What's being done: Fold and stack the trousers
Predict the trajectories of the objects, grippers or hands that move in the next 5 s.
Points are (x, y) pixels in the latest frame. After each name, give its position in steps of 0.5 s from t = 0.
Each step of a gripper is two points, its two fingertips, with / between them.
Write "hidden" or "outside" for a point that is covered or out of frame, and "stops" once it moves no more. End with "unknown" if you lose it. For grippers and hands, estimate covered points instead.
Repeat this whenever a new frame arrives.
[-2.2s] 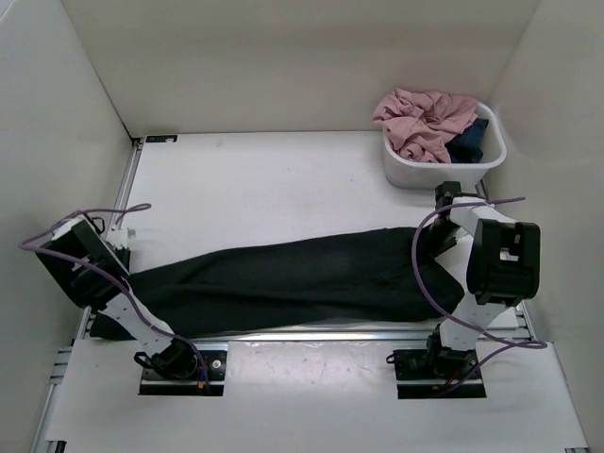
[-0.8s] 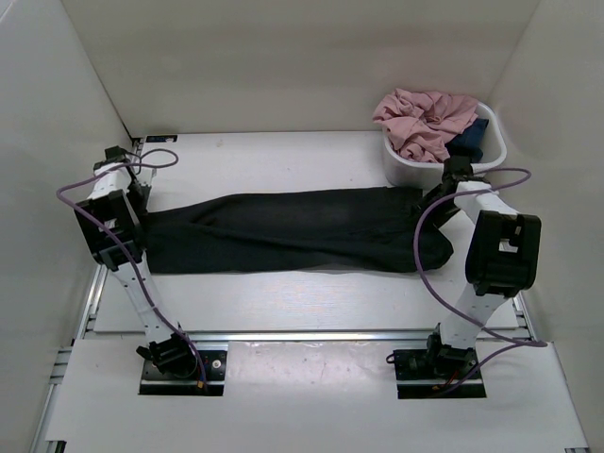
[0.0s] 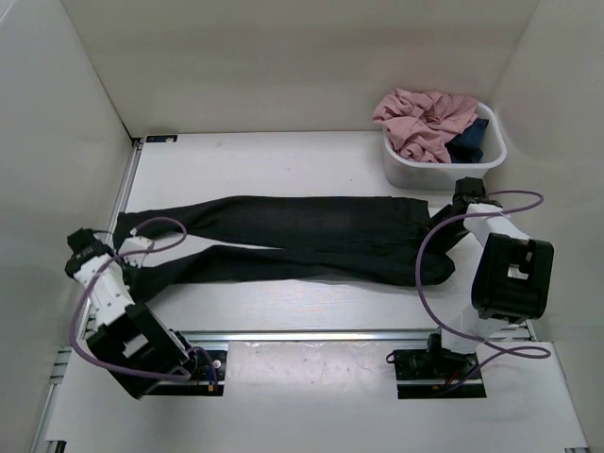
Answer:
black trousers: (299, 239) (299, 242) (298, 247) (291, 264) stops
robot's left gripper: (123, 298)/(124, 298) (120, 318)/(121, 318) (110, 314)/(111, 314) (93, 320)/(94, 321) (75, 341)/(92, 347) (78, 297)/(102, 311) (115, 293)/(131, 298) (105, 261)/(128, 267) (120, 234)/(142, 244) (126, 244)/(128, 245) (122, 235)/(122, 235)
robot's right gripper: (420, 237)/(429, 248) (388, 238)/(414, 249) (383, 266)/(408, 285) (390, 291)/(412, 310) (412, 305)/(417, 310) (416, 270)/(427, 280) (419, 279)/(425, 287) (431, 274)/(441, 287) (437, 215)/(453, 230) (417, 201)/(434, 216) (409, 226)/(427, 236)

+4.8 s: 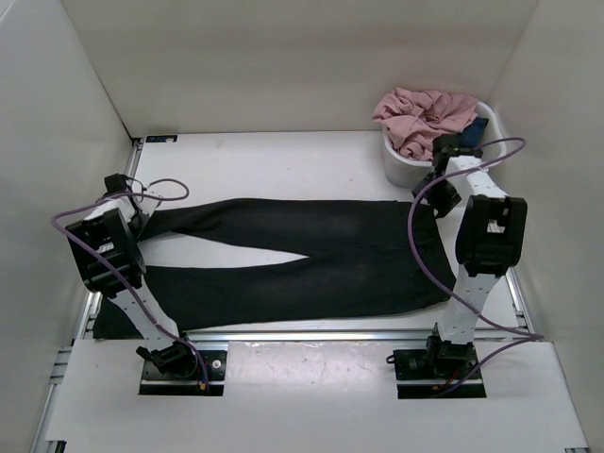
black trousers: (291, 266) (291, 266) (291, 265) (290, 266) (289, 268) (289, 267) (288, 269) (286, 285) (285, 295) (285, 300) (285, 300)
robot's left gripper: (127, 243)/(127, 243) (123, 245)/(124, 245) (121, 238)/(122, 238) (123, 244)/(123, 244) (111, 238)/(111, 239) (112, 237)/(113, 237) (108, 239)/(108, 239) (97, 246)/(98, 246) (102, 305)/(117, 311) (86, 286)/(99, 291) (128, 313)/(141, 323)
robot's right gripper: (419, 205)/(436, 218) (411, 219)/(428, 231) (395, 200)/(414, 212) (389, 198)/(402, 204) (395, 212)/(395, 212) (399, 208)/(399, 208) (406, 210)/(406, 210) (427, 241)/(427, 241) (423, 298)/(423, 298) (422, 302)/(422, 302) (423, 304)/(423, 304)

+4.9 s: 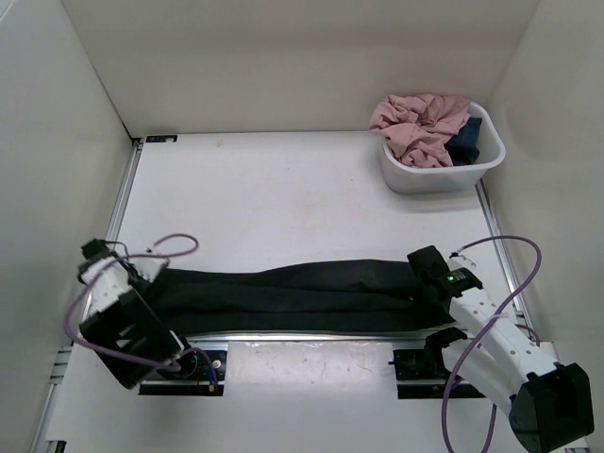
black trousers: (285, 300) (285, 300) (285, 300) (285, 300) (285, 300) (285, 300) (283, 295) (280, 296) (281, 285) (285, 303) (286, 305)
robot's left gripper: (125, 306)/(139, 315) (104, 289)/(126, 304) (110, 301)/(129, 308) (116, 299)/(117, 299) (108, 292)/(122, 297) (114, 286)/(114, 286) (102, 253)/(103, 253) (98, 259)/(99, 259) (93, 213)/(94, 214) (108, 298)/(109, 298) (95, 328)/(107, 333)
robot's right gripper: (423, 304)/(423, 304) (423, 304)/(423, 304) (423, 305)/(423, 305) (424, 305)/(424, 305) (424, 305)/(424, 305) (424, 305)/(424, 305) (431, 276)/(431, 276) (434, 291)/(434, 291) (432, 253)/(432, 253) (431, 314)/(431, 314) (425, 301)/(436, 312)

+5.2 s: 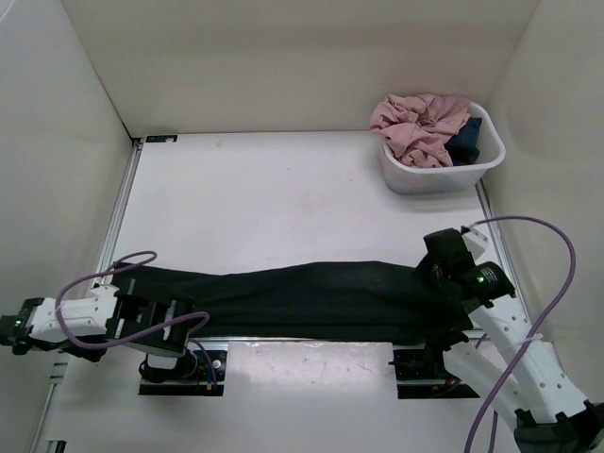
robot's left gripper: (84, 339)/(104, 349) (99, 294)/(124, 314) (112, 304)/(127, 315) (115, 319)/(116, 320) (94, 249)/(94, 249) (108, 283)/(108, 283) (93, 308)/(94, 309) (100, 319)/(101, 319) (98, 322)/(105, 328) (60, 291)/(81, 304) (98, 272)/(120, 280)
robot's right gripper: (417, 273)/(432, 283) (377, 267)/(385, 269) (378, 273)/(388, 276) (383, 276)/(393, 279) (392, 293)/(397, 294) (393, 299)/(395, 300) (397, 300)/(398, 301) (412, 297)/(420, 302) (413, 320)/(423, 326) stops

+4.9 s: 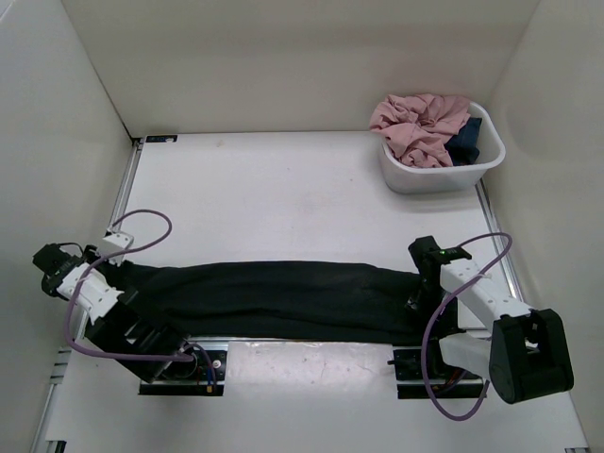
black trousers: (279, 302) (280, 301) (286, 287) (294, 264) stops
robot's left gripper: (99, 278)/(121, 287) (108, 280)/(129, 286) (123, 271)/(133, 274) (117, 233)/(132, 237) (133, 247)/(146, 251) (123, 244)/(140, 247) (127, 261)/(144, 264) (128, 257)/(137, 258) (130, 251)/(130, 251) (119, 246)/(130, 248) (101, 239)/(121, 246)
robot's right gripper: (412, 319)/(423, 326) (413, 317)/(431, 327) (418, 308)/(431, 320) (434, 254)/(446, 263) (433, 261)/(445, 271) (433, 262)/(445, 272) (433, 262)/(445, 272) (433, 263)/(445, 272) (433, 263)/(445, 272) (431, 262)/(448, 273) (373, 233)/(400, 230)

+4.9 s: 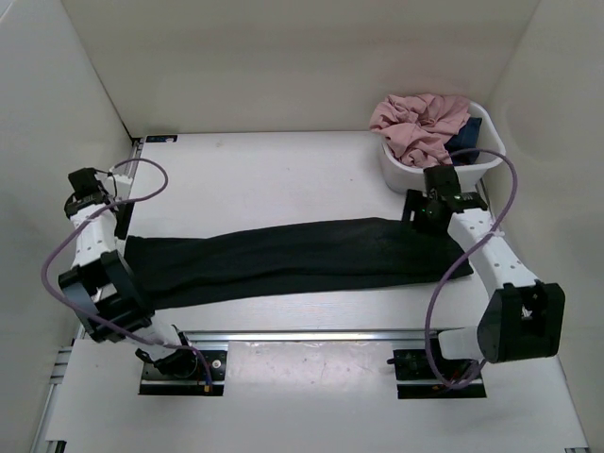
black trousers: (294, 260) (294, 260) (294, 260) (294, 262) (293, 265) (294, 267) (296, 267) (297, 267) (297, 267) (297, 266) (311, 259)
robot's left gripper: (97, 231)/(119, 236) (124, 292)/(143, 303) (118, 287)/(137, 297) (131, 306)/(131, 306) (127, 305)/(127, 305) (92, 286)/(112, 297) (141, 261)/(156, 270) (146, 295)/(163, 301) (145, 296)/(162, 301) (145, 295)/(163, 301) (166, 270)/(182, 277)
robot's right gripper: (404, 230)/(430, 234) (311, 284)/(329, 267) (307, 271)/(326, 256) (318, 264)/(318, 264) (321, 272)/(321, 272) (321, 289)/(336, 276) (364, 263)/(364, 263) (391, 255)/(408, 265) (436, 261)/(454, 288) (443, 272)/(443, 272) (480, 244)/(481, 245)

